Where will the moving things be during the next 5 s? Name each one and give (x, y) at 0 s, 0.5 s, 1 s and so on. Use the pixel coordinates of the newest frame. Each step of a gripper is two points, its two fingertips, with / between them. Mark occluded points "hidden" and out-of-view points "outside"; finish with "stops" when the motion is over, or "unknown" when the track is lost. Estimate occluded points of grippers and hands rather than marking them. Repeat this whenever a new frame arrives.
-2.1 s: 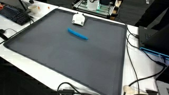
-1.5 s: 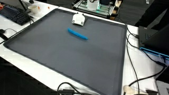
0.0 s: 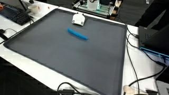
white dough scraper: (78, 20) (78, 20) (78, 20) (78, 20) (78, 20) (78, 20) (78, 19) (77, 18) (77, 16) (81, 16) (84, 22)
gripper: (82, 3)/(82, 5) (81, 8)/(81, 11) (82, 11)/(82, 15) (82, 13)/(81, 18) (81, 16)/(80, 19) (80, 18)/(80, 19) (80, 19)/(80, 19) (79, 18)/(78, 18) (78, 15)/(78, 15) (84, 16)/(84, 16) (85, 21)/(86, 21)

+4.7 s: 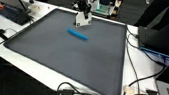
white dough scraper: (84, 20) (84, 25) (83, 29) (82, 32) (82, 34) (82, 35) (82, 36) (82, 36) (83, 36) (83, 36) (85, 35)
gripper: (86, 18)/(86, 19) (85, 23)/(86, 23) (83, 26)/(84, 26) (83, 29)/(84, 29) (82, 31)/(83, 31) (82, 32)/(83, 32) (83, 32)/(84, 33) (83, 33)/(84, 33) (83, 33)/(84, 33) (84, 33)/(85, 33) (86, 33)/(87, 33)

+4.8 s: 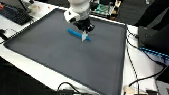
white dough scraper: (85, 36) (84, 34) (82, 33) (78, 31) (78, 32) (78, 33) (79, 34) (79, 34) (79, 34) (80, 34) (81, 33)
gripper: (85, 33)/(86, 33) (85, 32)/(86, 32) (82, 29)/(83, 29) (79, 28)/(80, 29) (79, 29)/(80, 29) (79, 30)/(80, 30) (80, 30)/(81, 31) (80, 31)/(81, 31) (81, 31)/(82, 31) (82, 31)/(83, 31) (83, 31)/(83, 31)

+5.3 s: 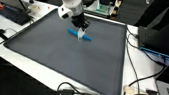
white dough scraper: (82, 33) (79, 31) (74, 30) (75, 30) (75, 31) (76, 31) (76, 31) (77, 32) (77, 32) stops
gripper: (82, 30)/(83, 30) (80, 28)/(81, 28) (75, 27)/(76, 27) (75, 27)/(76, 28) (76, 28)/(77, 28) (77, 28)/(78, 29) (77, 29)/(78, 29) (78, 29)/(78, 29) stops

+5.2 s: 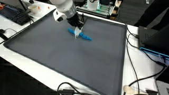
white dough scraper: (78, 32) (79, 31) (76, 29) (73, 28) (71, 28) (72, 29) (72, 29) stops
gripper: (79, 29)/(80, 29) (79, 29)/(80, 29) (77, 26)/(78, 27) (73, 25)/(74, 25) (72, 25)/(73, 26) (73, 26)/(74, 26) (74, 27)/(75, 27) stops

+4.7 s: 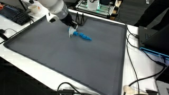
white dough scraper: (73, 30) (74, 30) (74, 28) (74, 22) (76, 15) (77, 12) (79, 13) (79, 15) (80, 16) (79, 18) (78, 19)
gripper: (74, 28)/(75, 28) (75, 28)/(76, 28) (75, 27)/(76, 27) (75, 20)/(76, 21) (78, 14)/(78, 14) (80, 12)/(80, 12) (81, 13)/(81, 13) (82, 15)/(81, 15) (82, 16)/(82, 16) (81, 18)/(81, 18) (80, 18)/(80, 19)

